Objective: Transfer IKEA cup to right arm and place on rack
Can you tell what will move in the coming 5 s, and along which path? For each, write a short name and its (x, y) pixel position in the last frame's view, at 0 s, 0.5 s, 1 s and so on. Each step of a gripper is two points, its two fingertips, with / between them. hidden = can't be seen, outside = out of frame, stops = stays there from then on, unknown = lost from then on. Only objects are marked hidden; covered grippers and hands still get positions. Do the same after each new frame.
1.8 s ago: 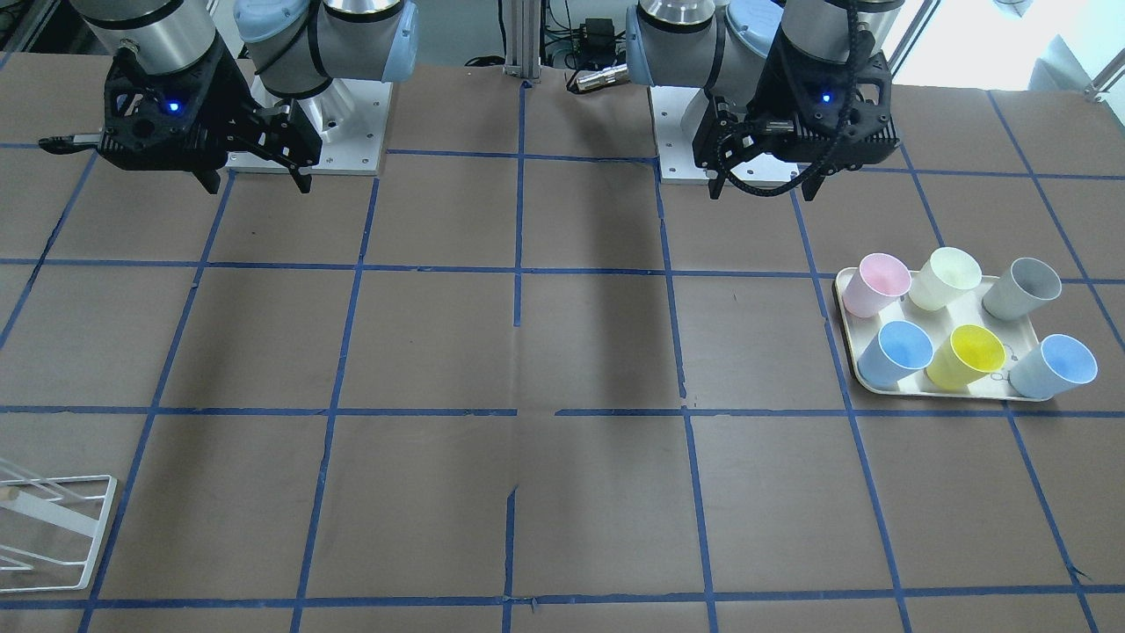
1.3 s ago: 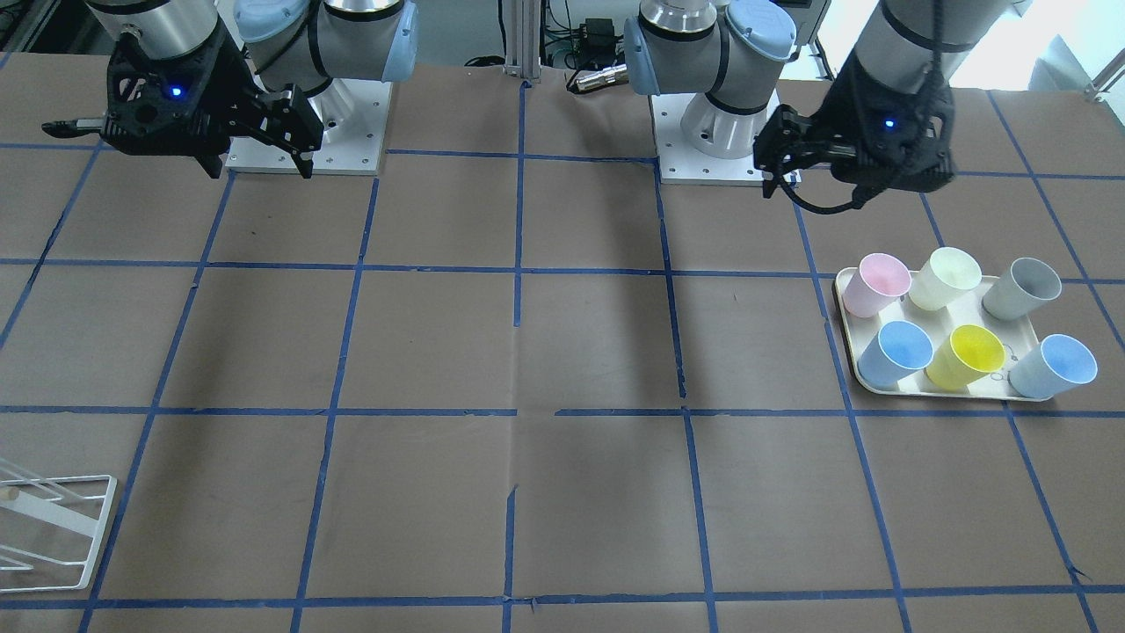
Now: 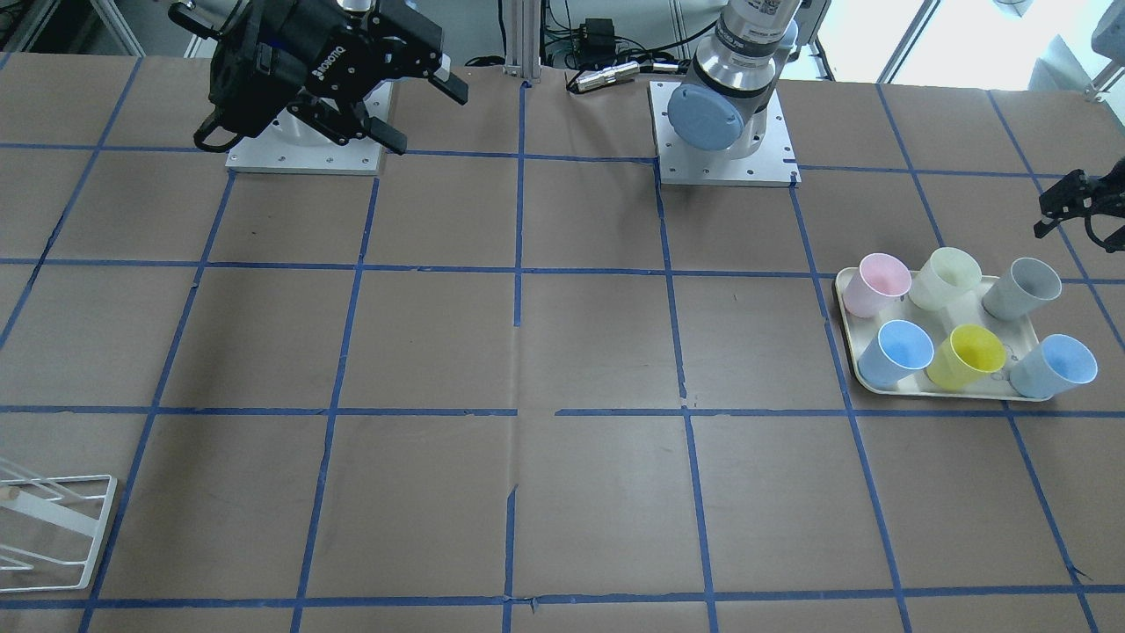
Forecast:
grey plastic cup: (1021, 288) (1020, 289) (1019, 290) (1018, 290) (1017, 290) (1014, 282) (1008, 251) (1002, 220) (961, 184) (794, 130) (627, 77)
robot's left gripper: (1102, 247)/(1037, 233) (1100, 269)/(1042, 259) (1091, 288)/(1037, 277) (1069, 293)/(1032, 286) (1057, 294)/(1043, 291) (1045, 292)/(1044, 292) (1066, 281)/(1065, 281) (1102, 238)/(1101, 238) (987, 204)/(986, 203) (756, 169)/(756, 167) (627, 110)/(627, 108)
robot's right gripper: (459, 102)/(402, 146) (509, 58)/(479, 120) (511, 33)/(501, 100) (484, 25)/(482, 98) (480, 8)/(484, 93) (480, 11)/(485, 96) (479, 12)/(485, 96) (480, 17)/(485, 100) (480, 20)/(485, 101) (480, 24)/(485, 104) (477, 35)/(483, 112)

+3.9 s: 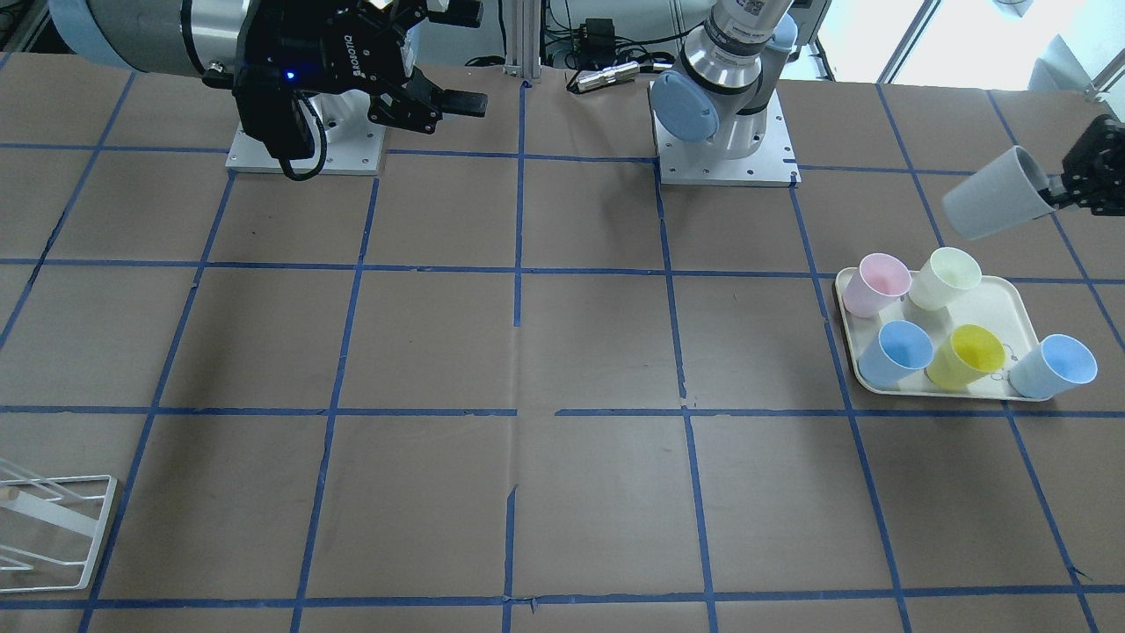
grey plastic cup: (997, 195) (830, 142) (663, 88) (571, 57) (555, 47) (540, 37) (541, 24) stops
robot's left gripper: (1028, 209)/(1028, 208) (798, 180)/(797, 178) (649, 123)/(648, 121) (585, 82)/(584, 80) (567, 76)/(566, 74) (561, 66)/(561, 64) (558, 51)/(558, 48) stops
robot's right gripper: (480, 20)/(485, 101) (480, 22)/(485, 103) (478, 33)/(484, 111) (477, 38)/(483, 111) (478, 40)/(485, 108) (481, 29)/(488, 93) (487, 8)/(494, 73) outside/(497, 50) outside/(512, 40) outside/(517, 35) outside/(522, 31)

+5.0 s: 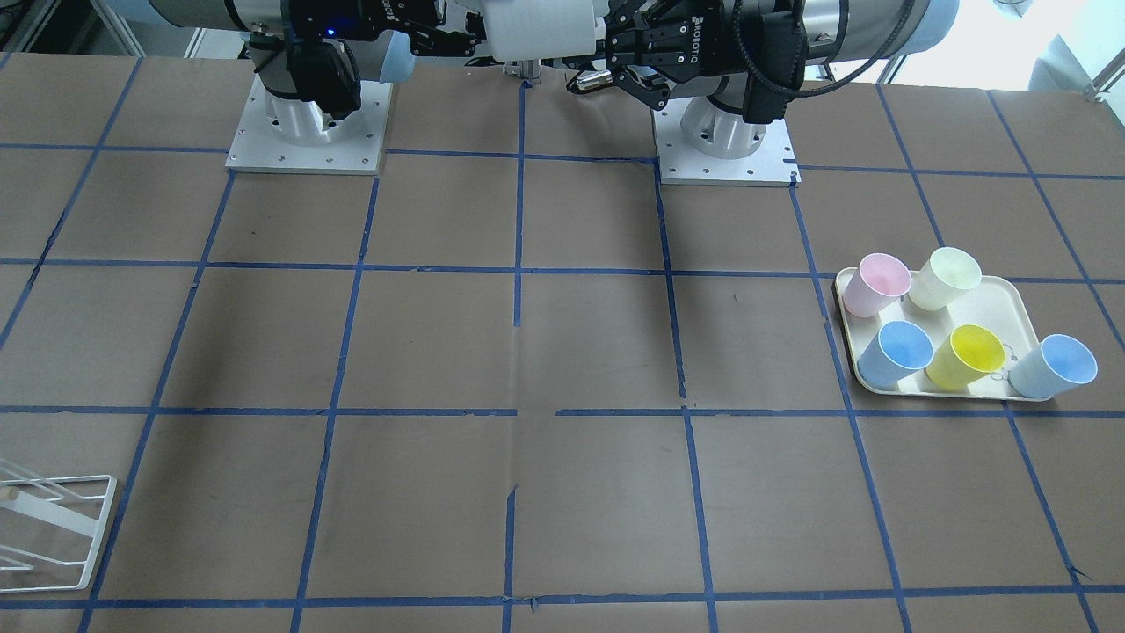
grey plastic cup: (540, 23) (533, 27) (526, 31) (451, 55) (313, 119) (177, 180) (63, 231) (42, 290) (21, 349) (2, 404) (3, 414)
robot's left gripper: (557, 46)/(557, 44) (557, 46)/(557, 42) (569, 81)/outside (579, 87)/outside (614, 140)/(586, 75) (664, 207)/(609, 168) (694, 245)/(623, 225) (711, 204)/(630, 187) (834, 179)/(749, 177) (844, 195)/(760, 196) (826, 205)/(743, 204)
robot's right gripper: outside/(522, 31) outside/(520, 31) outside/(516, 33) (440, 23)/(449, 63) (299, 88)/(296, 121) (193, 149)/(156, 170) (79, 204)/(13, 215) (13, 296)/outside outside outside outside

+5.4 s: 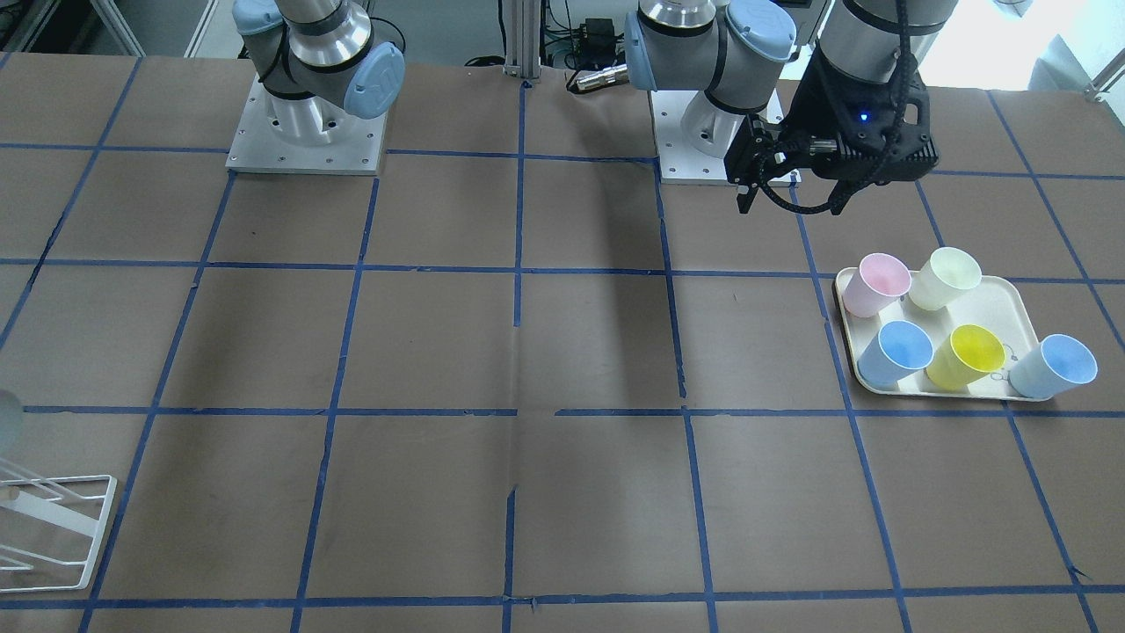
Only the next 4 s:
grey plastic cup: (3, 422) (9, 431) (15, 440) (19, 446) (23, 447) stops
robot's right gripper: outside outside (8, 416)/outside (20, 420)/outside (24, 422)/outside (29, 411)/outside (39, 357)/outside (117, 245)/(33, 248) (265, 218)/(179, 215)

